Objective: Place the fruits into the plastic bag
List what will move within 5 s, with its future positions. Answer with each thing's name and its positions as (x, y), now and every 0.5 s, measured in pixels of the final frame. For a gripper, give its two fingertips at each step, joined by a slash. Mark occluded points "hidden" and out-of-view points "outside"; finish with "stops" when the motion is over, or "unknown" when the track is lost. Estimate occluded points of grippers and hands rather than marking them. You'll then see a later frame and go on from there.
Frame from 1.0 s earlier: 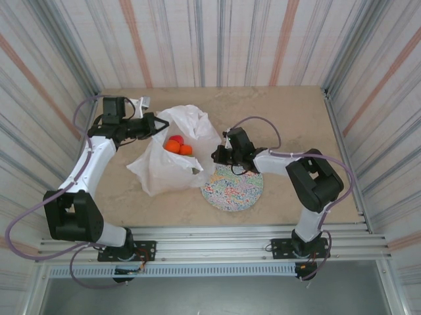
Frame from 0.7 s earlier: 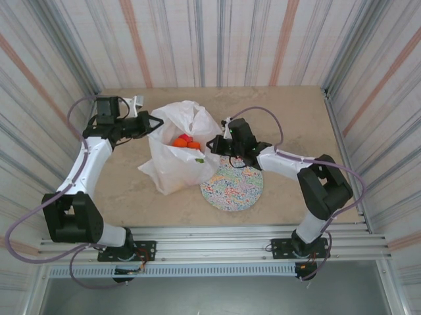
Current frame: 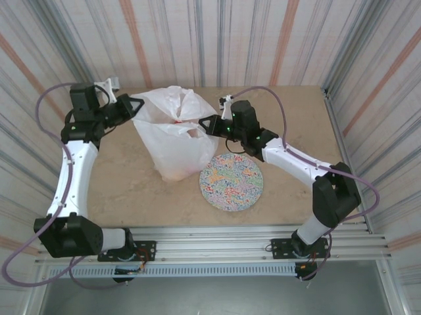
white plastic bag: (177, 131) (178, 116) (181, 122) (178, 124) (177, 127) (180, 129) stops
red fruit: (179, 123) (193, 110) (196, 120) (191, 127) (183, 125) stops
orange: hidden (187, 121) (191, 129) (192, 132) stops
robot's left gripper: (143, 102)/(143, 102) (140, 84)/(140, 84) (145, 95)/(145, 95) (143, 91)/(143, 91) (147, 107)/(148, 105) (129, 105)/(140, 97) (110, 160)/(126, 147) (108, 158)/(130, 149) (125, 151)/(146, 149) (131, 147)/(152, 148) (131, 147)/(152, 148)
robot's right gripper: (200, 122)/(200, 122) (201, 104)/(201, 104) (203, 115)/(203, 115) (200, 126)/(200, 126) (204, 129)/(206, 130) (214, 118)/(228, 123) (268, 125)/(291, 130) (288, 149)/(312, 153) (284, 142)/(306, 146) (281, 146)/(303, 149) (281, 145)/(302, 148)

